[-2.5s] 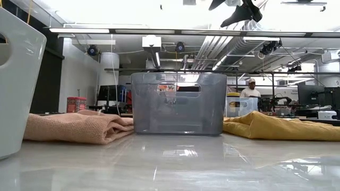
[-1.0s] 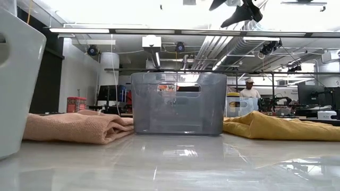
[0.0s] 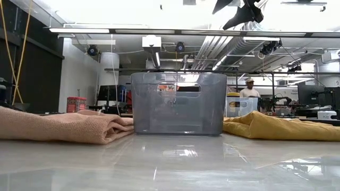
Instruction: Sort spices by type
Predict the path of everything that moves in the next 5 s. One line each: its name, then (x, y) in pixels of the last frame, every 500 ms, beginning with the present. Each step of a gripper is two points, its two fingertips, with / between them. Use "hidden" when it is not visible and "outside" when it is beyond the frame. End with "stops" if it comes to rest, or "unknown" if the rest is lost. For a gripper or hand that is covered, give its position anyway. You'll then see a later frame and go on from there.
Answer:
robot's left gripper: outside outside outside outside outside outside (146, 27)/(147, 10) (161, 27)/(160, 5) (161, 28)/(161, 5) (161, 28)/(161, 5) (159, 14)/outside
robot's right gripper: (212, 16)/(223, 30) (212, 16)/(223, 30) (212, 16)/(223, 29) (212, 16)/(223, 29) (212, 16)/(223, 29) (213, 13)/(222, 28) (272, 9)/(289, 33) outside outside outside outside

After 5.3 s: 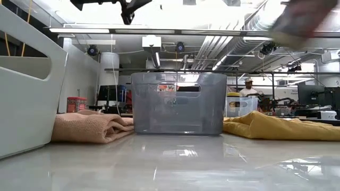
red smoked paprika tin: (302, 19) (199, 54) (190, 82) (181, 105) (174, 107) (174, 107) (174, 107) (171, 107) (158, 106) stops
robot's left gripper: outside (142, 23)/(137, 3) (134, 40)/(129, 29) (132, 42)/(127, 31) (136, 45)/(130, 36) (120, 25)/(119, 22) (107, 15)/(107, 15) stops
robot's right gripper: (306, 2)/(318, 17) (195, 44)/(209, 54) (185, 67)/(201, 76) (179, 62)/(200, 74) (208, 57)/(219, 64) (192, 75)/(192, 75) (193, 93)/(193, 93) (191, 103)/(192, 103) (170, 99)/(170, 99) (172, 100)/(172, 100) (181, 99)/(181, 99)

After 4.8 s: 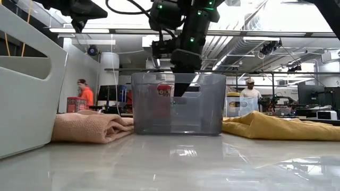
red smoked paprika tin: (76, 108) (76, 108) (76, 108) (76, 108) (76, 108) (78, 108) (91, 109) (101, 109) (109, 109) (116, 109) (116, 109)
robot's left gripper: (107, 15)/(107, 15) (116, 19)/(117, 16) (95, 73)/(107, 73) (88, 85)/(89, 85) (85, 91)/(85, 91) (82, 97)/(82, 97) (95, 99)/(95, 99) (117, 96)/(117, 96) (127, 94)/(127, 94) (124, 67)/(124, 67) (128, 62)/(129, 59)
robot's right gripper: (176, 101)/(176, 101) (187, 80)/(187, 80) (205, 55)/(205, 55) (210, 57)/(210, 57) (211, 57)/(211, 57) (211, 57)/(211, 57) (211, 57)/(211, 57) (206, 56)/(206, 56) (204, 55)/(204, 55) (203, 55)/(203, 55) (199, 55)/(199, 55)

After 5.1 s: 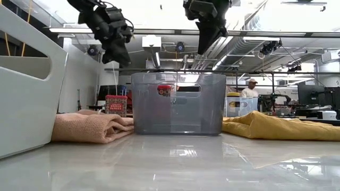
red smoked paprika tin: (116, 109) (116, 109) (116, 109) (116, 109) (116, 109) (116, 109) (128, 91) (155, 62) (178, 54) (181, 62) (180, 77)
robot's left gripper: (127, 64)/(129, 61) (121, 70)/(123, 67) (115, 77)/(119, 73) (118, 89)/(121, 85) (117, 95)/(119, 95) (108, 107)/(109, 107) (114, 103)/(114, 104) (156, 61)/(152, 59) (191, 40)/(179, 47) (190, 51)/(176, 59) (183, 79)/(168, 85)
robot's right gripper: (200, 55)/(200, 55) (221, 45)/(221, 45) (259, 50)/(259, 50) (271, 65)/(271, 65) (270, 64)/(270, 64) (269, 63)/(269, 63) (269, 63)/(269, 63) (268, 59)/(268, 59) (276, 56)/(276, 56) stops

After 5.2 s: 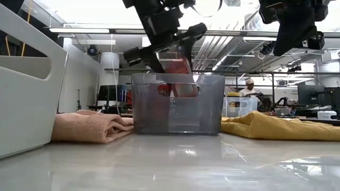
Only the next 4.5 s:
red smoked paprika tin: (182, 82) (194, 106) (194, 106) (194, 106) (193, 106) (192, 107) (191, 107) (189, 107) (184, 107) (182, 107)
robot's left gripper: (188, 78)/(169, 86) (192, 70)/(171, 80) (161, 28)/(151, 29) (119, 30)/(119, 30) (117, 32)/(117, 32) (118, 33)/(118, 33) (118, 34)/(118, 34) (119, 50)/(119, 50) (120, 76)/(120, 76) (116, 13)/(116, 13)
robot's right gripper: (276, 56)/(276, 56) (272, 53)/(272, 53) (222, 14)/(222, 14) (204, 58)/(204, 58) (200, 88)/(200, 88) (187, 89)/(187, 89) (204, 75)/(204, 75) (202, 88)/(202, 88) (194, 89)/(194, 89) (214, 56)/(214, 56)

